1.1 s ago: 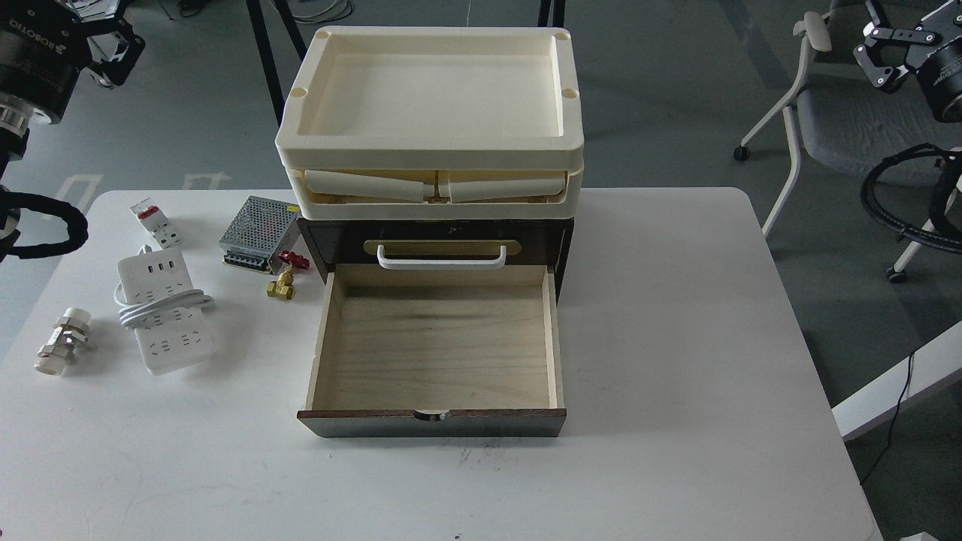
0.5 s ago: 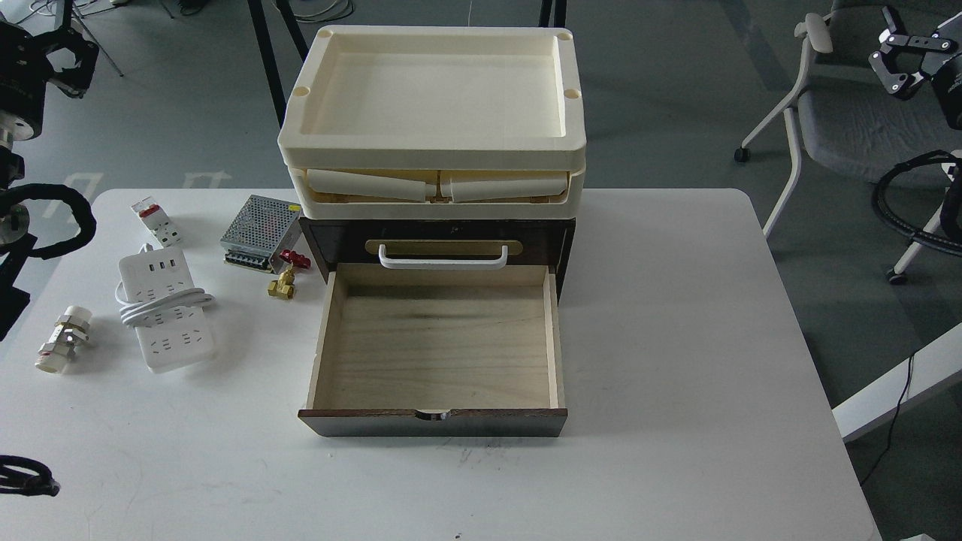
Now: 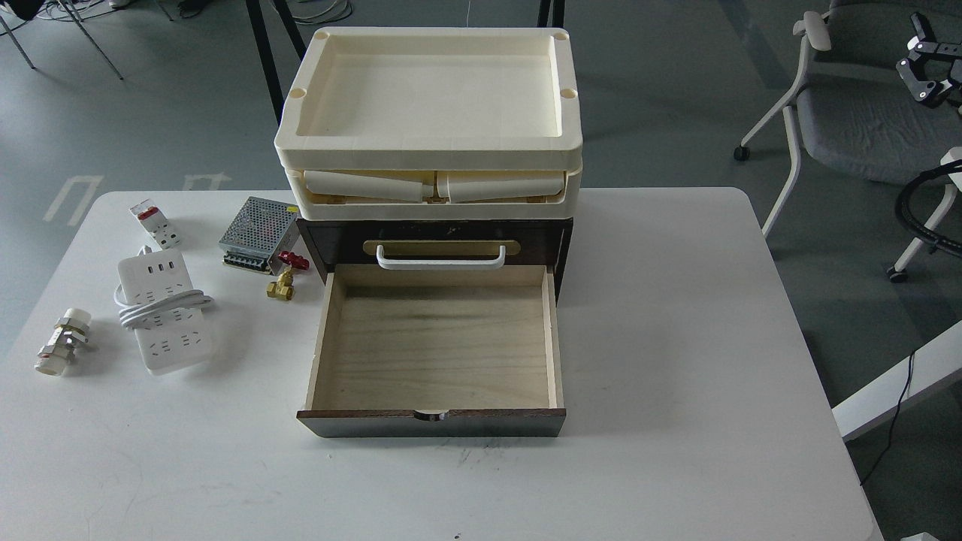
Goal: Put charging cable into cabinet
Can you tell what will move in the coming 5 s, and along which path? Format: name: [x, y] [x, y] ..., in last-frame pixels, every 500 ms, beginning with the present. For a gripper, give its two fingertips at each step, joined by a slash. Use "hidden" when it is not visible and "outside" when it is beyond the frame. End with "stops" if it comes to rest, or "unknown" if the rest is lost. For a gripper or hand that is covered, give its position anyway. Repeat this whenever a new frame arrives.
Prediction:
white power strip with wrapped cable: [165, 310] [165, 310] [165, 310] [165, 310] [166, 310] [168, 305] [178, 288] [266, 311] [361, 323] [412, 337] [447, 356]
robot's left gripper: outside [165, 231]/[110, 204] [169, 297]/[117, 268] [169, 306]/[120, 276] [171, 315]/[144, 297] [159, 301]/[159, 301] [138, 259]/[138, 259] [221, 272]/[221, 272] [344, 290]/[344, 290] [368, 304]/[368, 304] [413, 301]/[385, 301]
robot's right gripper: outside/[922, 11] outside/[938, 32] outside/[940, 52] outside/[943, 63] outside/[942, 74] outside/[952, 86] outside outside outside outside outside

